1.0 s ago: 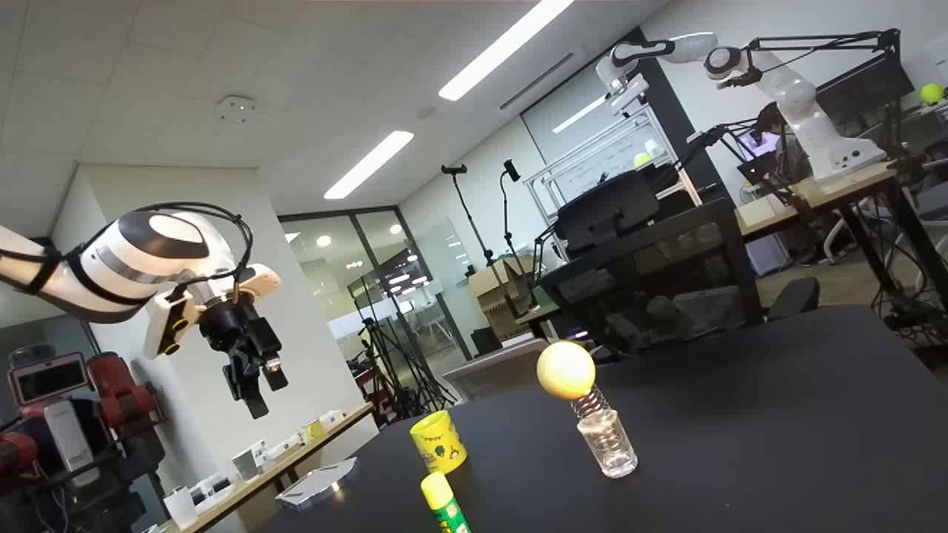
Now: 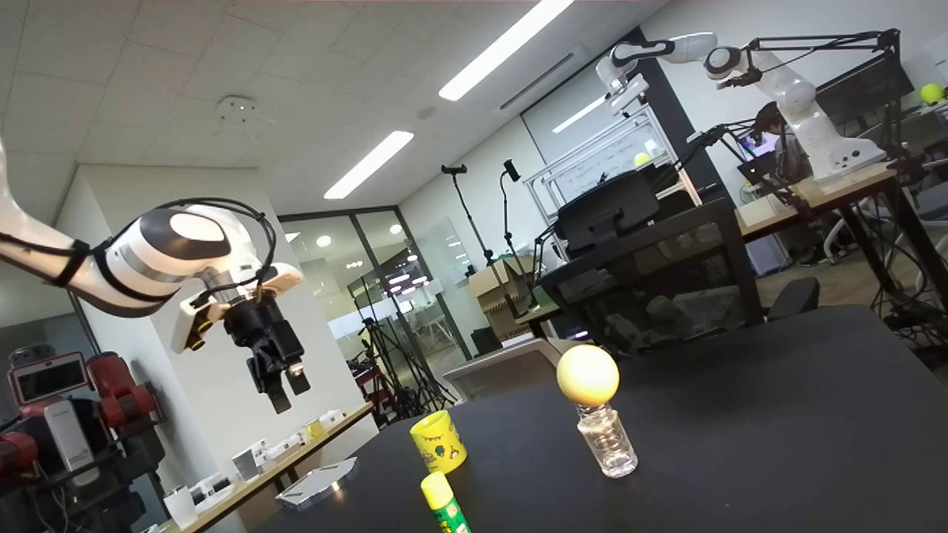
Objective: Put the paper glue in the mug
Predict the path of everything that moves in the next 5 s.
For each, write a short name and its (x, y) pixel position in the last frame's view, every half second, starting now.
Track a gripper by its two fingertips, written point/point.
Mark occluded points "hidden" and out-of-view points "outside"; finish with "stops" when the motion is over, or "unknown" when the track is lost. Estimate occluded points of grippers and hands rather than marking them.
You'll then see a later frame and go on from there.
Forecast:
green and yellow glue stick: (449, 515) (449, 515) (449, 515) (449, 515) (449, 515) (449, 515) (450, 501) (451, 451) (448, 414) (444, 377) (441, 355)
yellow ball on a spring: (588, 376) (586, 377) (584, 377) (582, 376) (569, 373) (571, 369) (579, 374) stops
black robot gripper: (283, 410)/(302, 391) (325, 437)/(337, 417) (367, 465)/(371, 443) (403, 486)/(403, 465) (427, 494)/(427, 473) (433, 502)/(433, 483) (436, 487)/(436, 476) (436, 434)/(438, 426) (433, 399)/(436, 392) (429, 363)/(434, 358) (427, 343)/(433, 338)

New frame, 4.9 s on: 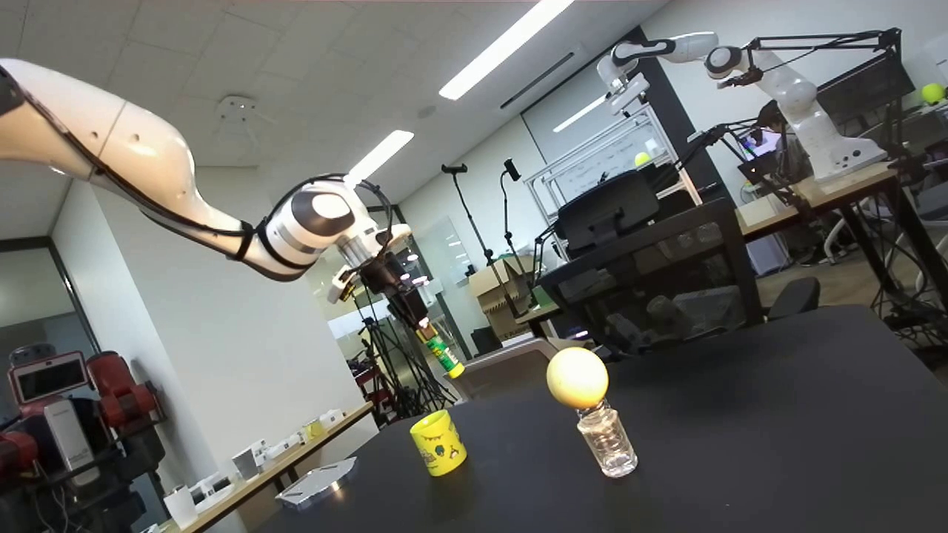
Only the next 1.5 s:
green and yellow glue stick: (441, 349) (440, 371) (438, 393) (437, 413)
black robot gripper: (427, 338)/(432, 333) (428, 358)/(433, 353) (429, 378)/(434, 374) (430, 397)/(434, 392)

